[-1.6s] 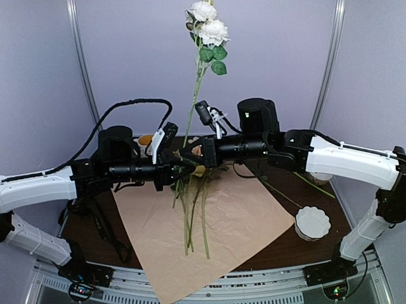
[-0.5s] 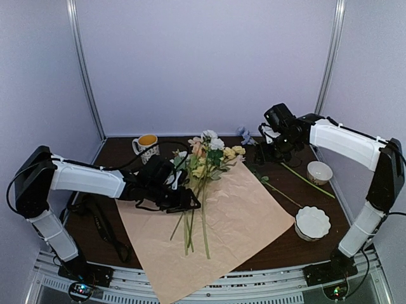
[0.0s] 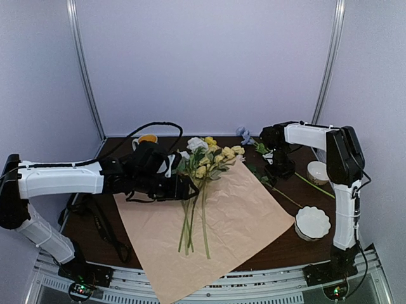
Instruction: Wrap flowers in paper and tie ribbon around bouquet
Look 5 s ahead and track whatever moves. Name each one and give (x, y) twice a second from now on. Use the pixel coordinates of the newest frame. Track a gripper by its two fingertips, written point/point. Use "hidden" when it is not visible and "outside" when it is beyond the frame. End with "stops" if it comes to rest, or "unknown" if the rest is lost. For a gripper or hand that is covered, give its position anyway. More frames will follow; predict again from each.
pink flower stem: (258, 175) (258, 174) (260, 169) (259, 141) (211, 139) (206, 169) (211, 175) stops
blue flower stem: (274, 158) (274, 158) (274, 158) (274, 158) (274, 158) (274, 158) (274, 158) (271, 157) (264, 160) (265, 163) (266, 164)
robot's left gripper: (180, 193)/(198, 192) (178, 191)/(195, 189) (178, 192)/(196, 191) (175, 191)/(193, 191) (161, 180)/(179, 180) (153, 183)/(171, 183) (151, 183)/(170, 183) (149, 185)/(167, 186) stops
robot's right gripper: (273, 186)/(285, 180) (275, 193)/(284, 188) (282, 192)/(283, 192) (291, 151)/(292, 150) (203, 181)/(204, 181) (203, 181)/(216, 183) (277, 162)/(297, 158) (285, 177)/(300, 175) (284, 185)/(291, 184) (280, 179)/(296, 175) (282, 187)/(288, 185)

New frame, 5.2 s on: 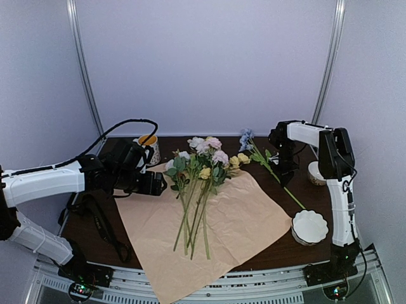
white flower stem: (193, 172) (193, 172) (193, 172) (193, 172) (193, 172) (193, 172) (195, 171) (217, 161) (223, 160) stops
pink flower stem: (211, 175) (211, 175) (211, 175) (211, 175) (211, 175) (211, 175) (213, 173) (230, 161) (238, 160) stops
blue flower stem: (266, 163) (286, 99) (222, 120) (197, 167) (196, 170) (196, 170) (198, 168) (218, 160) (223, 156) stops
yellow flower stem: (214, 179) (214, 179) (214, 179) (214, 179) (214, 179) (214, 179) (216, 177) (235, 164) (242, 163) stops
pale rose stem with broad leaves: (180, 182) (180, 182) (180, 182) (180, 182) (180, 182) (180, 182) (183, 180) (208, 171) (213, 170) stops
peach and green wrapping paper: (196, 222) (196, 222) (196, 222) (196, 222) (196, 222) (196, 222) (200, 219) (230, 200) (236, 198) stops
robot's left gripper: (147, 183)/(166, 185) (146, 183)/(165, 184) (134, 183)/(153, 184) (130, 196)/(148, 197) (119, 195)/(140, 192) (123, 211)/(142, 206) (127, 207)/(145, 203) (132, 203)/(149, 202) (134, 196)/(152, 202) (142, 186)/(158, 199) (156, 190)/(170, 208)
robot's right gripper: (284, 186)/(285, 186) (299, 133)/(300, 133) (222, 151)/(222, 151) (188, 187)/(197, 190) (255, 165)/(276, 167) (244, 177)/(258, 181) (248, 179)/(249, 179) (263, 155)/(263, 155) (274, 153)/(286, 153) (264, 188)/(280, 182) (273, 252)/(289, 250)

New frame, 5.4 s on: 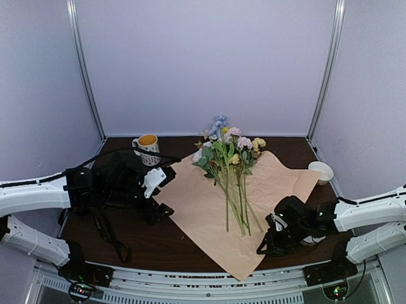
peach and green wrapping paper: (236, 199) (235, 198) (233, 195) (232, 195) (231, 195) stops
robot's left gripper: (159, 193)/(173, 212) (216, 218)/(216, 248) (233, 234)/(226, 261) (228, 247)/(228, 247) (233, 234)/(233, 234) (228, 221)/(228, 221) (225, 216)/(225, 216) (226, 218)/(226, 218) (223, 208)/(224, 219) (181, 190)/(186, 197) (159, 181)/(166, 188)
robot's right gripper: (257, 253)/(263, 254) (254, 249)/(254, 249) (250, 237)/(250, 237) (255, 235)/(261, 237) (258, 230)/(265, 229) (262, 235)/(269, 234) (256, 227)/(265, 222) (245, 224)/(255, 218) (247, 224)/(247, 224) (245, 217)/(246, 217) (245, 214)/(245, 214)

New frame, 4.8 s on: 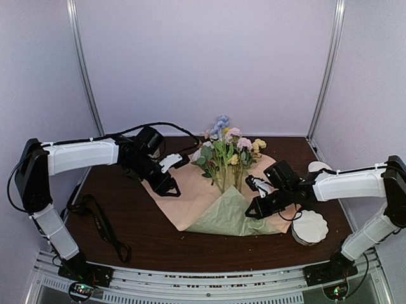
white flower stem: (224, 160) (224, 160) (224, 160) (224, 160) (224, 160) (224, 160) (224, 160) (224, 160) (221, 161) (216, 165) (216, 165)
pink flower stem: (239, 160) (239, 160) (239, 160) (239, 160) (239, 160) (239, 160) (239, 160) (239, 160) (237, 162) (233, 167) (233, 166)
blue flower stem: (224, 156) (224, 156) (224, 156) (224, 156) (224, 156) (224, 156) (224, 156) (224, 156) (222, 157) (218, 161) (218, 160)
yellow flower stem: (243, 164) (243, 164) (243, 164) (243, 164) (243, 164) (243, 164) (243, 164) (243, 164) (241, 166) (237, 171) (237, 170)
pale rose stem with broad leaves: (213, 170) (213, 170) (213, 170) (213, 170) (213, 170) (213, 170) (213, 170) (213, 170) (210, 172) (204, 175) (204, 175)
peach and green wrapping paper: (229, 194) (229, 194) (229, 194) (228, 193) (229, 193) (229, 194) (229, 194) (228, 194) (226, 197) (223, 203) (223, 202)
robot's left gripper: (174, 188)/(179, 195) (152, 187)/(159, 195) (147, 187)/(153, 195) (142, 177)/(150, 184) (151, 180)/(160, 186) (174, 197)/(185, 206) (192, 212)/(202, 226) (196, 225)/(201, 236) (199, 239)/(199, 239) (185, 245)/(185, 247) (185, 216)/(191, 227)
robot's right gripper: (246, 214)/(247, 214) (244, 215)/(244, 215) (243, 218)/(243, 218) (244, 221)/(244, 220) (245, 219)/(245, 219) (242, 213)/(242, 213) (241, 215)/(242, 215) (242, 218)/(242, 218) (243, 218)/(244, 218) (233, 224)/(233, 224) (235, 223)/(235, 223)

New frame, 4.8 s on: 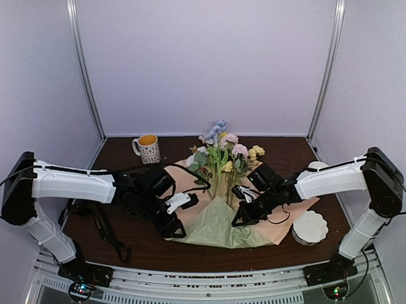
robot's left gripper: (179, 225)/(185, 236) (192, 232)/(196, 240) (189, 234)/(192, 239) (189, 235)/(192, 239) (189, 235)/(192, 240) (189, 235)/(193, 239) (189, 235)/(193, 239) (172, 242)/(178, 247) (144, 235)/(157, 236) (157, 227)/(169, 225) (150, 224)/(162, 222)
robot's right gripper: (233, 224)/(234, 224) (235, 221)/(236, 221) (239, 209)/(246, 207) (227, 237)/(228, 237) (248, 243)/(248, 243) (271, 242)/(272, 242) (218, 232)/(218, 232) (216, 243)/(216, 242) (210, 237)/(210, 237) (201, 236)/(201, 236) (199, 236)/(200, 236)

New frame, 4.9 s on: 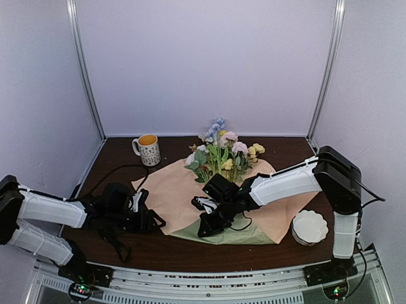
peach and green wrapping paper: (222, 201) (222, 201) (223, 201) (225, 200) (236, 200) (240, 198) (245, 200) (249, 201) stops
robot's left gripper: (153, 225)/(165, 223) (151, 214)/(161, 208) (156, 215)/(160, 212) (167, 208)/(167, 208) (188, 192)/(188, 192) (199, 190)/(199, 190) (223, 193)/(223, 193) (227, 195)/(227, 195) stops
robot's right gripper: (199, 236)/(200, 236) (199, 236)/(199, 236) (199, 236)/(199, 236) (198, 235)/(199, 235) (198, 233)/(198, 233) (218, 222)/(218, 222) (224, 217)/(224, 217) (235, 198)/(238, 200) (229, 171)/(237, 176) (227, 179)/(231, 181) (231, 177)/(231, 177)

